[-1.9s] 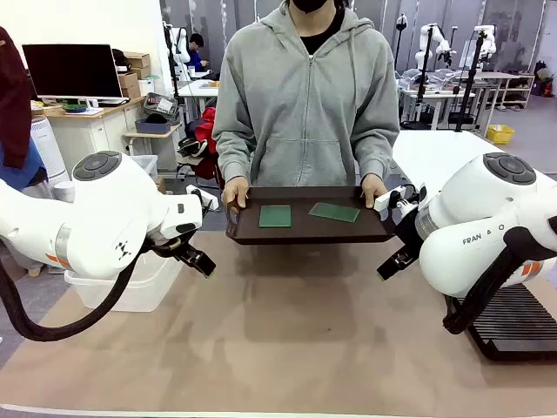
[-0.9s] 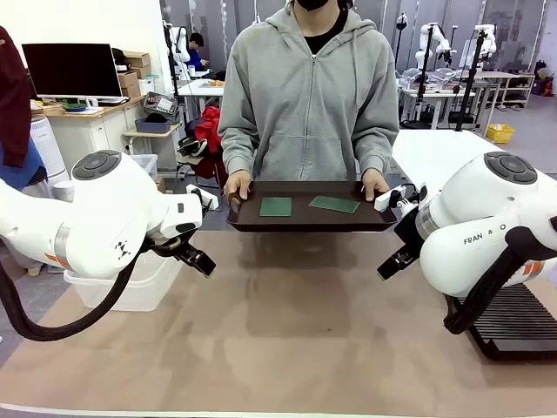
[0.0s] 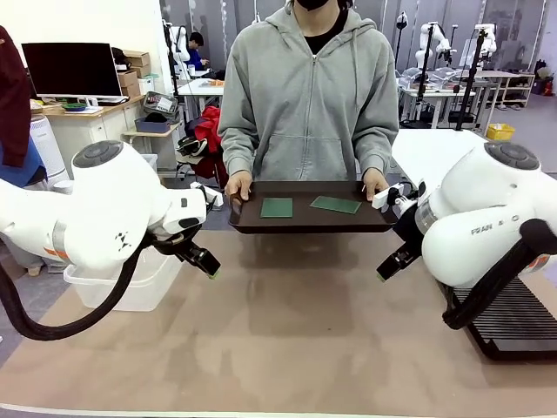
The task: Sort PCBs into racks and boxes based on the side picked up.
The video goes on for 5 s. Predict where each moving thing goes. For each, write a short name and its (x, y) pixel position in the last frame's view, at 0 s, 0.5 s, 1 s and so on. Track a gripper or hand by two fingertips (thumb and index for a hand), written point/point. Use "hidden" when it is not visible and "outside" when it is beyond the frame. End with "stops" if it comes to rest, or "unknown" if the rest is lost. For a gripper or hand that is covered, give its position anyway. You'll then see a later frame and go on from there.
hand on the left: (245, 199)/(236, 204) (243, 198)/(233, 201) (243, 198)/(233, 201) (244, 198)/(233, 201) (245, 198)/(234, 201) (245, 197)/(234, 201) (244, 196)/(233, 200) (242, 196)/(232, 200) (241, 195)/(230, 199) (240, 194)/(230, 199) (240, 189)/(219, 197)
robot's left gripper: (214, 277)/(187, 259) (197, 250)/(176, 234) (174, 208)/(158, 191) (173, 203)/(155, 186) (170, 191)/(153, 174) (162, 175)/(144, 157) (161, 160)/(142, 140) (162, 154)/(143, 133) (162, 149)/(142, 128) (163, 145)/(142, 124) (162, 144)/(142, 124)
robot's right gripper: (408, 260)/(381, 278) (428, 241)/(405, 257) (463, 190)/(445, 203) (467, 183)/(449, 196) (470, 174)/(452, 187) (478, 150)/(458, 164) (484, 136)/(463, 149) (485, 136)/(464, 150) (488, 133)/(466, 147) stops

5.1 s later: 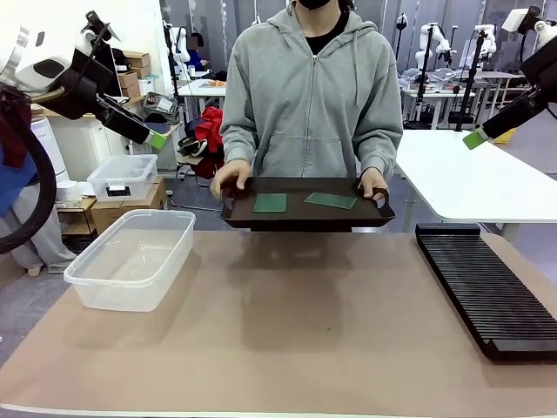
green circuit board: (271, 203) (267, 198) (267, 190) (251, 165) (218, 147) (218, 152) (218, 156) (224, 159) stops
hand on the left: (240, 188)/(217, 197) (288, 190)/(245, 194) (277, 187)/(247, 184) (255, 158)/(235, 159) (226, 138)/(199, 142) (224, 143)/(199, 146) (222, 147)/(198, 150) (228, 150)/(204, 153) stops
robot's left gripper: (162, 144)/(141, 123) (162, 144)/(141, 123) (162, 144)/(141, 123) (162, 144)/(141, 123) (162, 144)/(141, 123) (162, 144)/(141, 123) (162, 144)/(141, 123) (161, 147)/(141, 128) (166, 152)/(144, 156) (177, 148)/(158, 170) (181, 151)/(161, 173)

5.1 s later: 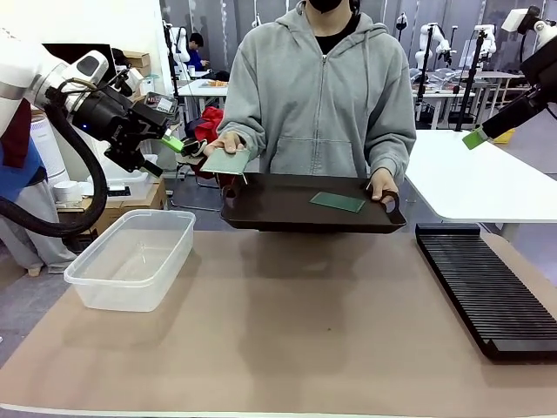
green circuit board: (226, 161) (228, 160) (229, 157) (228, 156) (226, 154) (224, 152) stops
hand on the left: (231, 152)/(206, 154) (233, 150)/(208, 153) (235, 149)/(210, 151) (233, 147)/(209, 148) (232, 145)/(209, 144) (231, 142)/(209, 140) (229, 141)/(208, 138) (228, 140)/(207, 138) (228, 141)/(207, 138) (228, 141)/(207, 138) (232, 156)/(215, 155)
robot's left gripper: (181, 152)/(162, 173) (195, 132)/(183, 168) (211, 124)/(205, 162) (222, 133)/(218, 169) (227, 151)/(227, 153) (227, 146)/(226, 158) (226, 152)/(225, 153) stops

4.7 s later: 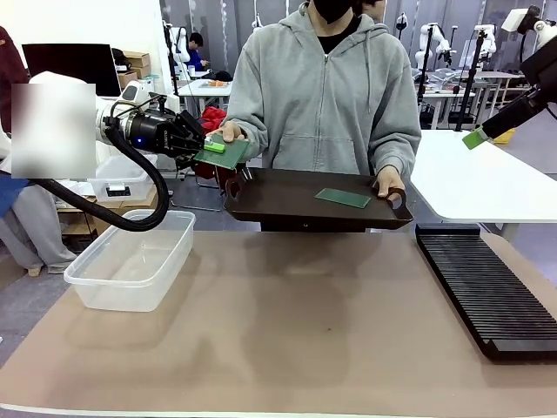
green circuit board: (222, 151) (222, 151) (222, 151) (216, 155) (188, 179) (160, 202) (149, 233) (151, 247) (152, 256) (150, 259) (147, 268)
hand on the left: (228, 141)/(207, 138) (235, 165)/(220, 167) (242, 185)/(232, 191) (247, 186)/(235, 190) (249, 186)/(238, 190) stops
robot's left gripper: (225, 152)/(225, 153) (225, 152)/(225, 153) (225, 152)/(225, 153) (224, 152)/(224, 153) (194, 168)/(194, 169) (160, 195)/(159, 196) (150, 232)/(149, 232) (155, 253)/(154, 253) (153, 259)/(151, 259) (158, 253)/(140, 257) (157, 244)/(132, 250)

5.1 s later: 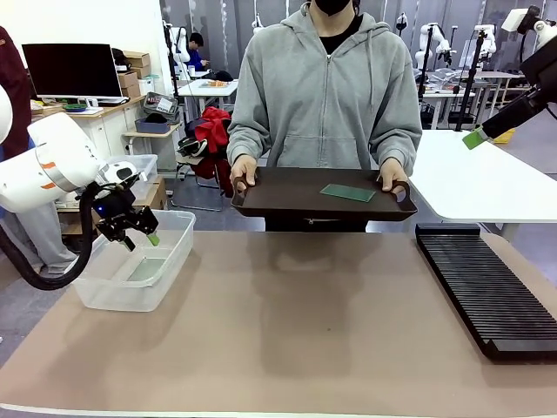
hand on the right: (386, 190)/(399, 191) (386, 189)/(399, 190) (387, 190)/(399, 191) (387, 192)/(399, 192) (387, 192)/(399, 192) (387, 192)/(399, 192) (387, 191)/(399, 192) (386, 190)/(399, 191) (387, 192)/(400, 192) (387, 190)/(395, 190) (388, 180)/(370, 178)
robot's left gripper: (157, 243)/(130, 249) (156, 240)/(128, 246) (158, 237)/(130, 243) (158, 239)/(130, 245) (158, 238)/(130, 244) (144, 200)/(123, 201) (141, 157)/(133, 147) (143, 141)/(141, 126) (136, 139)/(138, 125) stops

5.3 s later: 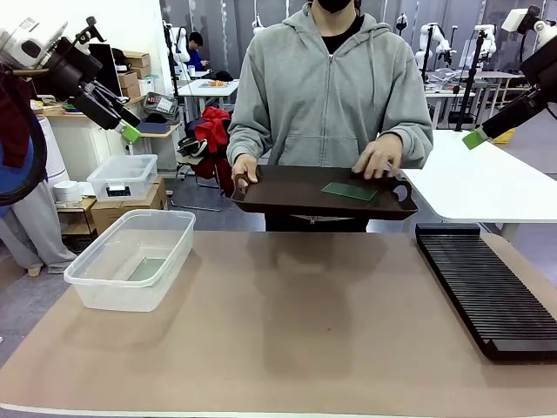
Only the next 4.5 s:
dark brown tray: (324, 192) (327, 190) (327, 191) (319, 192) (306, 190) (295, 189) (292, 191) (292, 194) (305, 196) (310, 196)
green circuit board: (349, 191) (351, 188) (352, 179) (361, 165) (390, 164) (412, 162) (406, 158) (405, 163) stops
hand on the left: (255, 182)/(243, 186) (258, 181)/(246, 185) (257, 182)/(245, 186) (252, 182)/(239, 186) (241, 180)/(228, 183) (231, 179)/(217, 182) (224, 183)/(211, 185) (226, 185)/(212, 187) (239, 185)/(226, 188) (244, 185)/(231, 189)
hand on the right: (389, 174)/(354, 171) (379, 184)/(349, 190) (373, 172)/(348, 177) (371, 155)/(360, 160) (392, 156)/(397, 158) (407, 156)/(424, 155) (398, 152)/(415, 150) (397, 157)/(414, 155) (397, 157)/(416, 157) (400, 159)/(421, 158)

